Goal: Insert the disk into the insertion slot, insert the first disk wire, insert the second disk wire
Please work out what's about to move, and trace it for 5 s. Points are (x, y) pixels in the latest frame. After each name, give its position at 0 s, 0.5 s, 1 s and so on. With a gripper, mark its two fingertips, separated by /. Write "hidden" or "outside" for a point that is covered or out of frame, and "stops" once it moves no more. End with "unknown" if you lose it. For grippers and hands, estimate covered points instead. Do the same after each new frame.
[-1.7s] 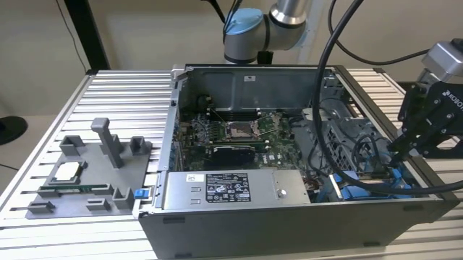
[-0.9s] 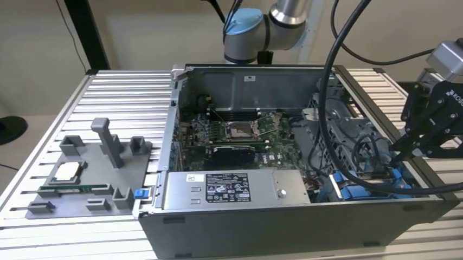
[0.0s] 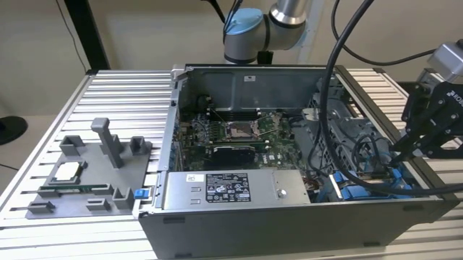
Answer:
gripper: (392, 127)/(421, 172) (395, 129)/(425, 173) (395, 129)/(425, 174) (394, 130)/(425, 174) (395, 130)/(425, 174) (398, 134)/(430, 180) (400, 136)/(432, 183) (398, 132)/(428, 179) (397, 130)/(424, 178) stops

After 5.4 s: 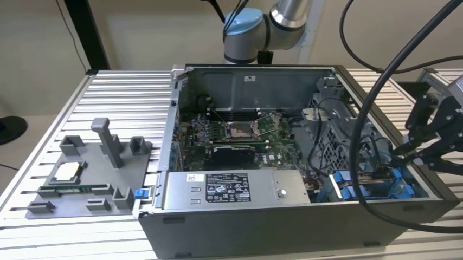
gripper: (393, 131)/(419, 179) (391, 129)/(417, 177) (390, 127)/(414, 175) (390, 128)/(414, 176) (390, 129)/(414, 177) (390, 129)/(414, 177) (390, 129)/(414, 177) (390, 129)/(414, 177) (393, 141)/(405, 166) (396, 154)/(396, 154) (397, 151)/(397, 151)

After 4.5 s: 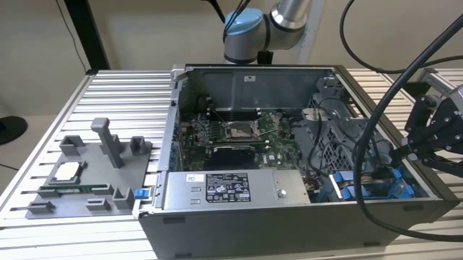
gripper: (396, 154)/(396, 154) (397, 151)/(397, 151) (397, 151)/(397, 151) (392, 124)/(417, 173) (393, 125)/(419, 175) (396, 128)/(421, 177) (395, 129)/(421, 179) (393, 132)/(419, 181) (391, 134)/(417, 183) stops

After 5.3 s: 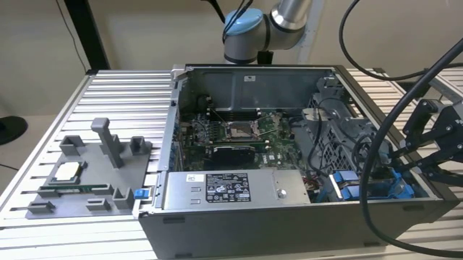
gripper: (390, 135)/(416, 184) (390, 136)/(415, 185) (389, 137)/(414, 185) (389, 136)/(414, 185) (393, 161)/(393, 161) (393, 160)/(393, 160) (395, 157)/(395, 157) (402, 149)/(402, 149) (403, 148)/(403, 148) (399, 124)/(426, 175) (398, 128)/(424, 179)

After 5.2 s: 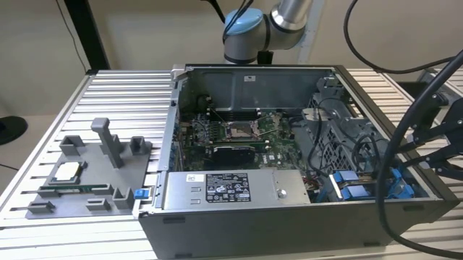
gripper: (397, 129)/(423, 180) (394, 132)/(420, 182) (393, 131)/(417, 181) (392, 131)/(416, 181) (392, 131)/(415, 181) (391, 132)/(414, 182) (391, 131)/(413, 181) (390, 131)/(412, 180) (390, 131)/(411, 181) (390, 131)/(411, 181) (393, 156)/(393, 156)

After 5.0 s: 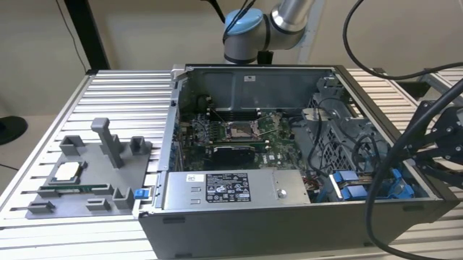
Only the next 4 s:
gripper: (393, 156)/(393, 156) (394, 155)/(394, 155) (393, 131)/(415, 182) (396, 135)/(418, 187) (395, 136)/(416, 187) (394, 135)/(414, 186) (394, 147)/(404, 173) (395, 160)/(395, 160) (395, 160)/(395, 160)

